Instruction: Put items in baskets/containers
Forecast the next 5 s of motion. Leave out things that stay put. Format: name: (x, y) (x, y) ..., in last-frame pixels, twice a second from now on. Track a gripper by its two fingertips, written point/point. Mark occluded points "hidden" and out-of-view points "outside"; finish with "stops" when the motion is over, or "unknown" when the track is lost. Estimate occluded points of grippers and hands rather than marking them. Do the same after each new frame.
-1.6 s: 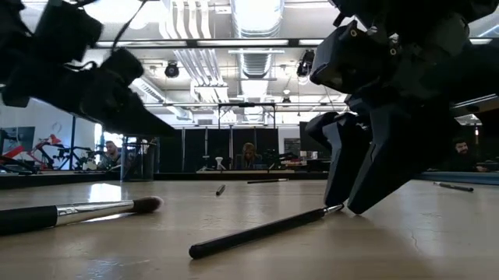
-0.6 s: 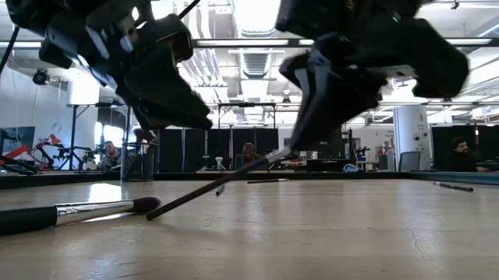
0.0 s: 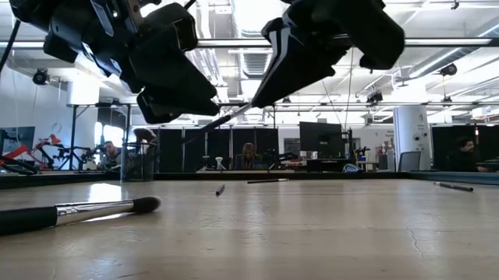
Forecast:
thin black makeup brush: (218, 122) (191, 138) (174, 143) (175, 115) (154, 122) (140, 150) (137, 161) stops
robot's left gripper: (216, 109)/(214, 94) (242, 116)/(242, 102) (218, 125)/(218, 124) (193, 95)/(193, 95) (157, 96)/(158, 96) (149, 124)/(150, 124) (144, 130)/(149, 131) (156, 111)/(158, 110) (161, 115)/(161, 115) (100, 119)/(100, 119) outside
robot's right gripper: (259, 103)/(259, 103) (250, 96)/(250, 96) (255, 89)/(254, 87) (262, 117)/(262, 116) (255, 116)/(255, 116) (257, 115)/(257, 115) (254, 110)/(254, 110) (261, 113)/(261, 113) (282, 106)/(282, 106) (285, 109)/(286, 109) (290, 106)/(290, 106)

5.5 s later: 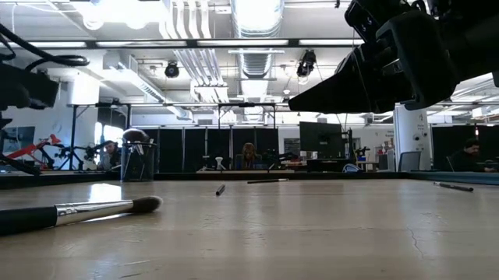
thin black makeup brush: hidden hidden (43, 110) (102, 91) (157, 89) (158, 107) (144, 124) (141, 136) (140, 160) stops
robot's left gripper: outside outside (35, 138)/(35, 138) (140, 47)/(140, 47) (191, 66)/(191, 66) (163, 76)/(163, 76) (145, 102)/(145, 102) (145, 116)/(145, 116) (154, 106)/(158, 106) (174, 88)/(174, 88) (175, 94)/(175, 94)
robot's right gripper: (290, 106)/(290, 106) (290, 106)/(290, 106) (291, 106)/(290, 106) (290, 106)/(290, 106) (289, 102)/(289, 102) (289, 101)/(289, 101) (289, 100)/(289, 100) (289, 100)/(289, 100) (289, 101)/(289, 101) (285, 103)/(285, 103) (329, 81)/(329, 81)

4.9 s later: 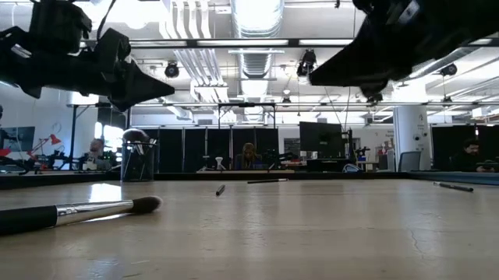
medium black makeup brush: hidden hidden hidden hidden hidden (470, 166) (354, 124) (263, 84) (241, 65) (219, 45) (207, 34)
robot's left gripper: (174, 90)/(174, 90) (179, 94)/(179, 94) (179, 96)/(179, 96) (178, 97)/(178, 97) (178, 99)/(178, 99) (177, 103)/(177, 103) (172, 79)/(172, 79) (186, 55)/(181, 45) (195, 38)/(188, 27) (215, 51)/(209, 40) (211, 40)/(203, 27)
robot's right gripper: (312, 81)/(312, 81) (421, 81)/(421, 81) outside outside outside outside (278, 88)/(278, 88) (221, 8)/(221, 8) outside outside outside

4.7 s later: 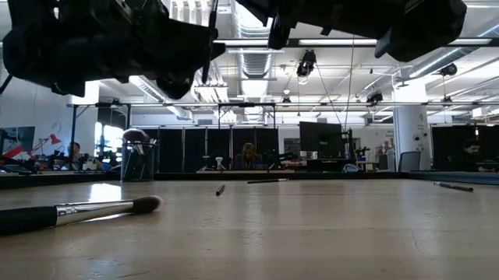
medium black makeup brush: (211, 37) (204, 32) (198, 26) (202, 42) (191, 68) (173, 96) (154, 123) (144, 148) (143, 158) stops
robot's left gripper: (224, 48)/(218, 36) (199, 29)/(191, 15) (213, 5)/outside outside (219, 39)/(218, 38) (185, 90)/(186, 90) (154, 102)/(155, 102) (153, 137)/(156, 137) (158, 127)/(162, 126) (170, 125)/(170, 124) (130, 140)/(130, 140)
robot's right gripper: outside outside outside outside outside/(222, 6) (243, 22)/(243, 22) (245, 23)/(245, 23) (245, 22)/(245, 22) (247, 47)/(247, 48) (254, 82)/(254, 82) (274, 84)/(274, 84)

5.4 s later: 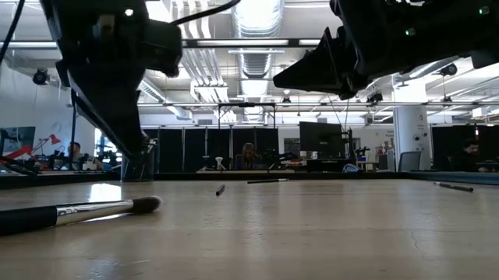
thick black and silver makeup brush: (74, 214) (74, 214) (77, 214) (76, 205) (74, 198) (89, 171) (93, 188) (97, 202) (98, 202) (281, 162) (325, 121)
robot's left gripper: (134, 154)/(136, 150) (130, 182)/(137, 178) (147, 198)/(154, 194) (122, 226)/(124, 227) (142, 183)/(142, 183) (172, 146)/(172, 146) (177, 143)/(178, 142) (173, 170)/(188, 166) (175, 202)/(182, 203) (315, 127)/(315, 127) (368, 60)/(368, 60)
robot's right gripper: (275, 83)/(275, 83) (276, 84)/(276, 84) (276, 85)/(276, 85) (278, 83)/(278, 83) (278, 85)/(279, 85) (276, 101)/(276, 101) (319, 123)/(319, 123) (336, 134)/(336, 134) (342, 132)/(342, 132) (369, 154)/(369, 154) (355, 130)/(346, 135)

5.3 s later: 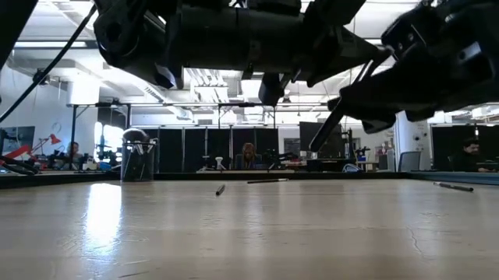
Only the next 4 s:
thick black and silver makeup brush: (349, 100) (357, 107) (372, 124) (362, 133) (352, 130) (342, 128) (334, 121) (329, 105) (315, 91)
robot's left gripper: (372, 51)/(372, 51) (372, 49)/(372, 48) (323, 78)/(334, 69) (304, 110)/(314, 103) (301, 114)/(311, 107) (300, 126)/(309, 119) (311, 137)/(321, 131) (317, 135)/(323, 131) (304, 112)/(307, 110)
robot's right gripper: (340, 98)/(329, 108) (340, 106)/(337, 108) (355, 138)/(353, 139) (347, 144)/(345, 144) (343, 153)/(339, 155) (340, 143)/(338, 144) (338, 118)/(334, 119) (332, 108)/(327, 110) (377, 60)/(355, 75)

